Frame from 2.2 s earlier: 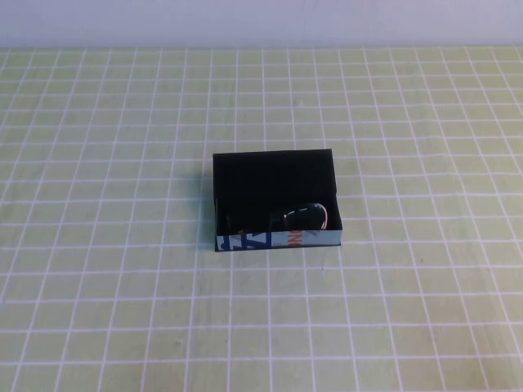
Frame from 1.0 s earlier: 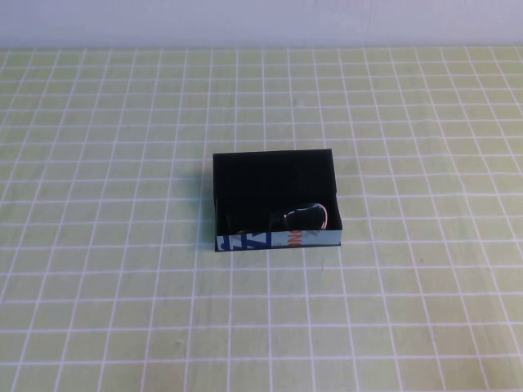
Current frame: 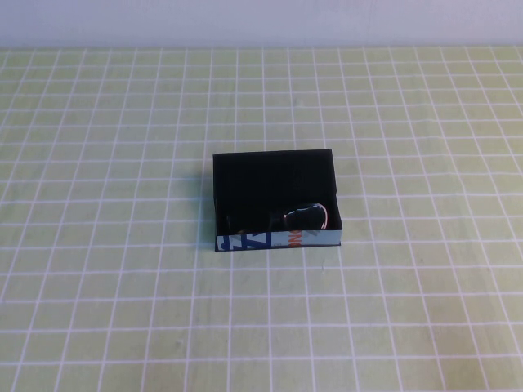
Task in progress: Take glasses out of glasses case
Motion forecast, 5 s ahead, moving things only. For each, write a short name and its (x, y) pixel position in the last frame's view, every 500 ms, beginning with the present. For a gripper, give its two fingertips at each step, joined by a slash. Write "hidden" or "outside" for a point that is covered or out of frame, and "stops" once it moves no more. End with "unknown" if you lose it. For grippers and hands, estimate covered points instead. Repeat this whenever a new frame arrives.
robot's right gripper: outside outside outside (375, 275)/(375, 275) (289, 221)/(290, 216) (272, 222)/(272, 205) (272, 212)/(270, 195) (273, 216)/(271, 199) (275, 218)/(273, 202) (277, 224)/(275, 208) (277, 228)/(275, 212)

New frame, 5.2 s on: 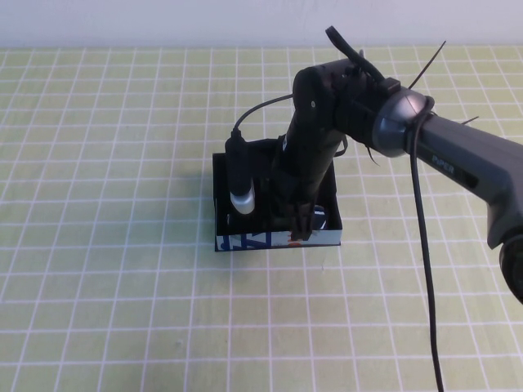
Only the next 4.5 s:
black-framed glasses: (277, 221) (296, 198) (315, 176) (477, 223) (427, 257) (422, 261) stops
robot's right gripper: (277, 229)/(275, 213) (278, 224)/(278, 222) (308, 172)/(309, 170) (471, 215)/(473, 215) (421, 250)/(423, 251) (413, 253)/(428, 254) (445, 226)/(464, 227) outside outside outside

